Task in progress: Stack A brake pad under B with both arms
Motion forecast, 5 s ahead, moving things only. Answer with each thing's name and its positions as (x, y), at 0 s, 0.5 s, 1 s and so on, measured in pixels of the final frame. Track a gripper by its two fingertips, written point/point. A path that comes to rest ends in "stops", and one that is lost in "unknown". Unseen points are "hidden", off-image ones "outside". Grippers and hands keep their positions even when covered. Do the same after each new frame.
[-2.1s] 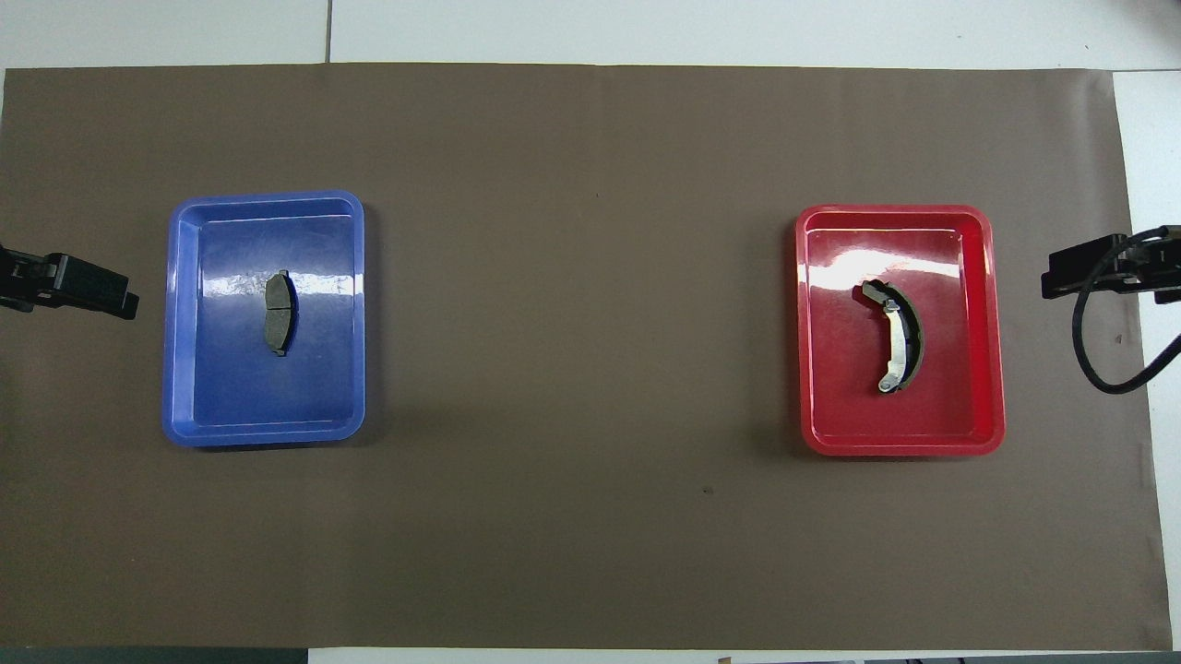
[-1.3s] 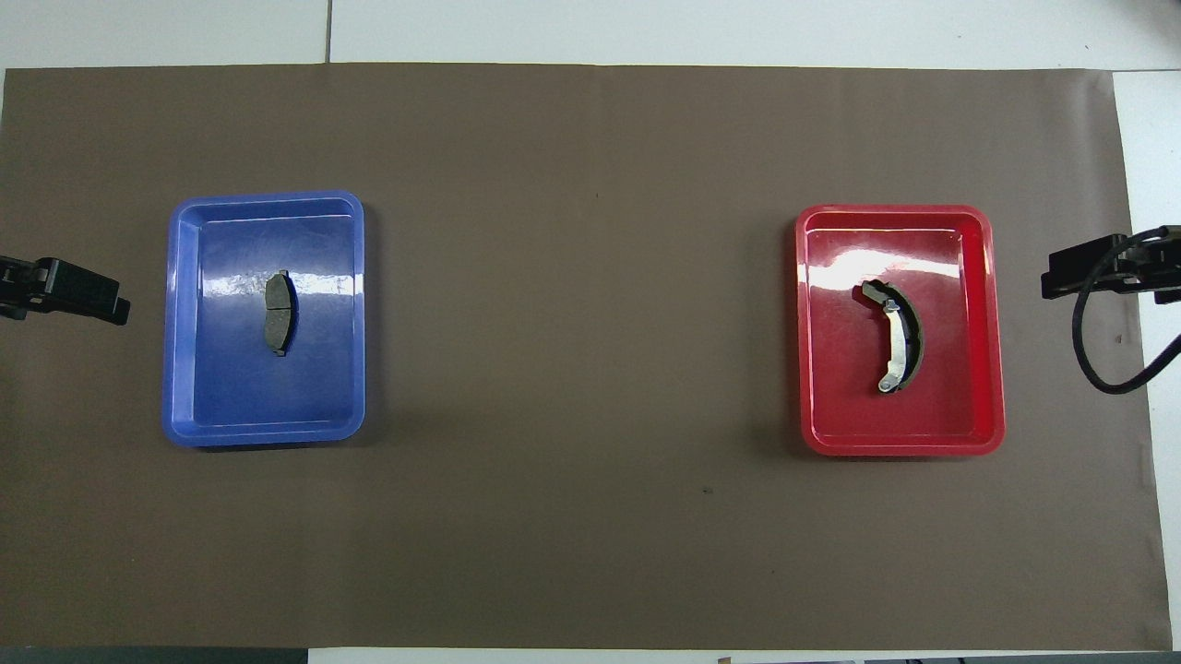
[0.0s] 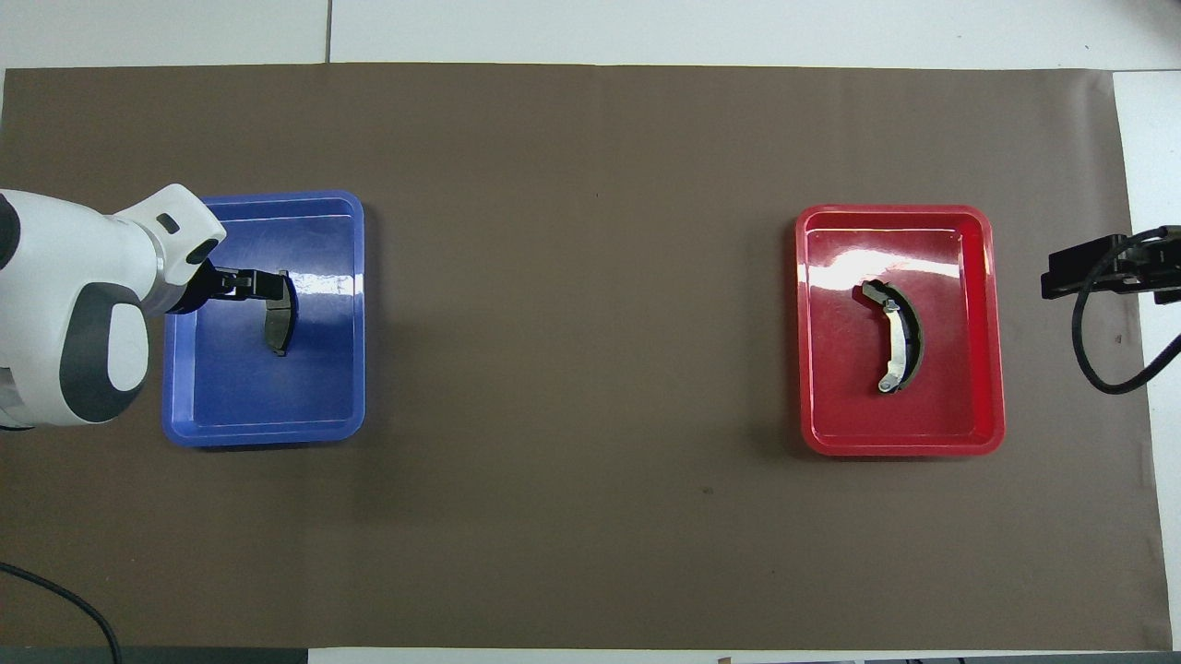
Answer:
small dark brake pad: (279, 312) (279, 312) (274, 310) (244, 301) (373, 310) hidden hidden (570, 326) stops
curved silver and black brake shoe: (893, 336) (893, 336) (893, 336) (893, 336) (893, 336) (893, 336) (893, 336) (892, 337) (878, 330) (840, 291) (697, 303)
robot's left gripper: (264, 287)/(195, 287) (297, 308)/(237, 309) (287, 319)/(258, 319) (253, 310)/(223, 310) (414, 319)/(384, 317) (558, 322)/(530, 321) (590, 331)/(543, 328) (507, 299)/(433, 306) (298, 279)/(213, 290) (92, 288)/outside (66, 288)/outside
robot's right gripper: (1159, 289)/(1052, 285) (1159, 289)/(1052, 285) (1159, 289)/(1053, 285) (1138, 272)/(1036, 268) (1022, 298)/(943, 296) (951, 319)/(886, 322) (935, 327)/(874, 331) (925, 336)/(873, 343) (913, 340)/(885, 344) (865, 298)/(833, 298) (716, 316)/(683, 312)

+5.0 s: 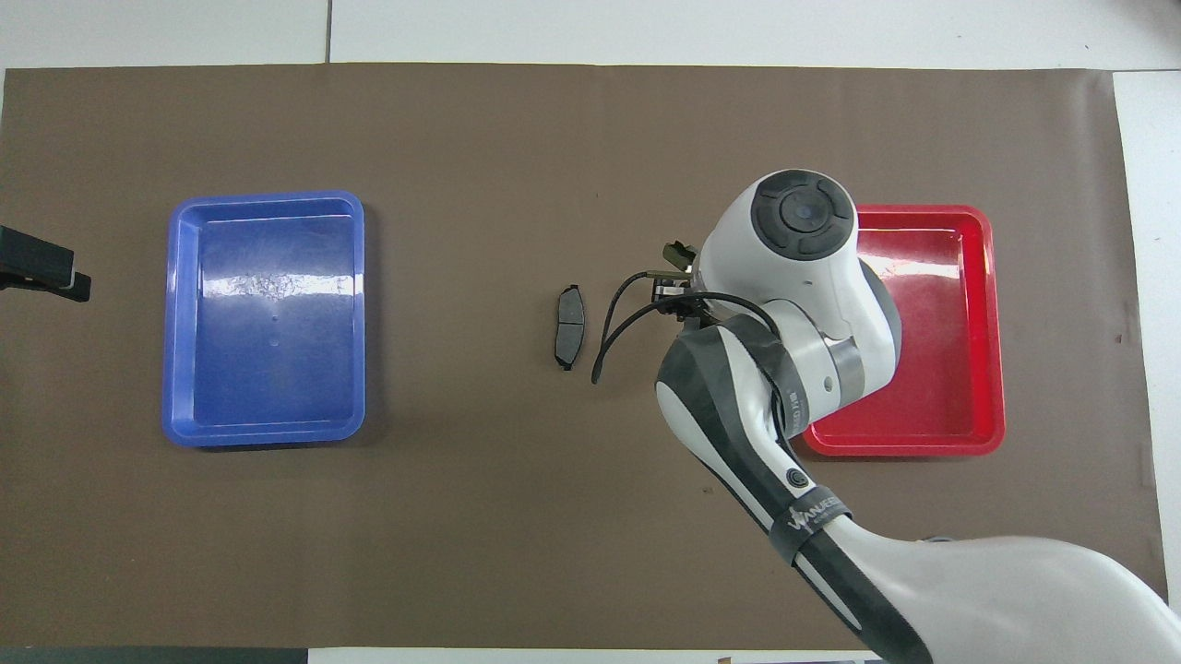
curved silver and black brake shoe: (697, 303) (618, 314) (595, 313) (581, 321) stops
robot's right gripper: (716, 316)/(683, 312) (635, 326)/(605, 320) (616, 326)/(586, 321) (607, 334)/(578, 329) (605, 332)/(576, 328) (604, 331)/(575, 327) (609, 331)/(569, 325) (624, 328)/(560, 318) (758, 277)/(684, 260) (941, 269)/(855, 254) (1110, 299)/(1011, 276)

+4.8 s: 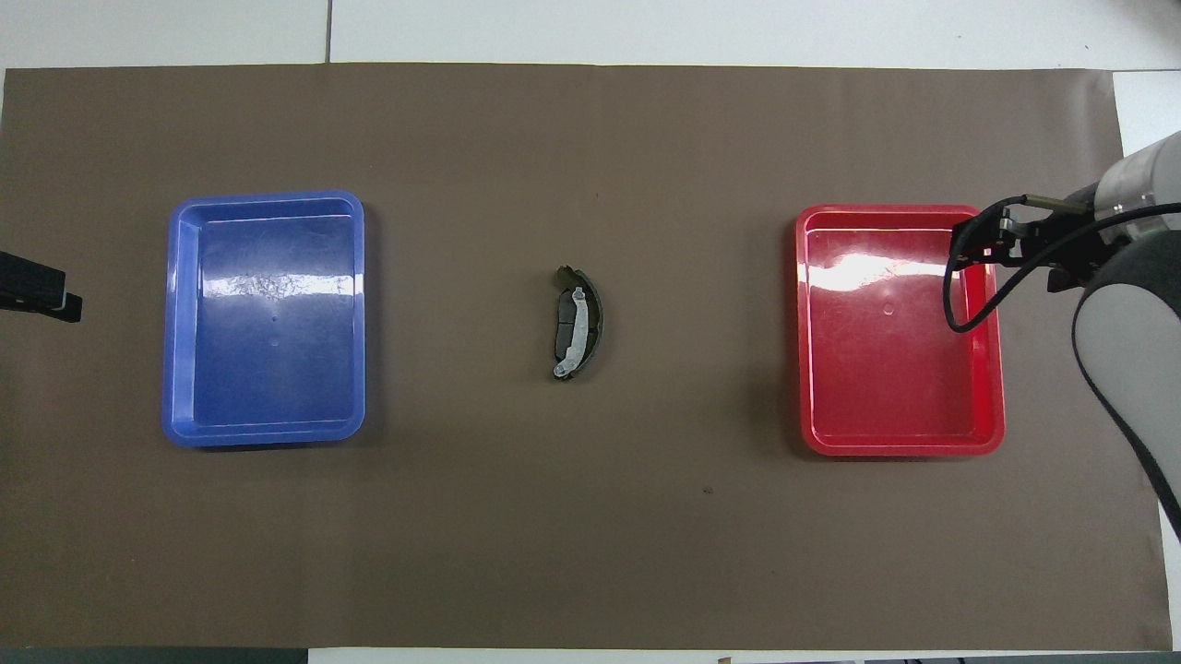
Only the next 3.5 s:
robot's right gripper: (1049, 278)/(958, 259) (1175, 307)/(1066, 286) (1139, 304)/(1033, 289) (1146, 287)/(1038, 279) stops

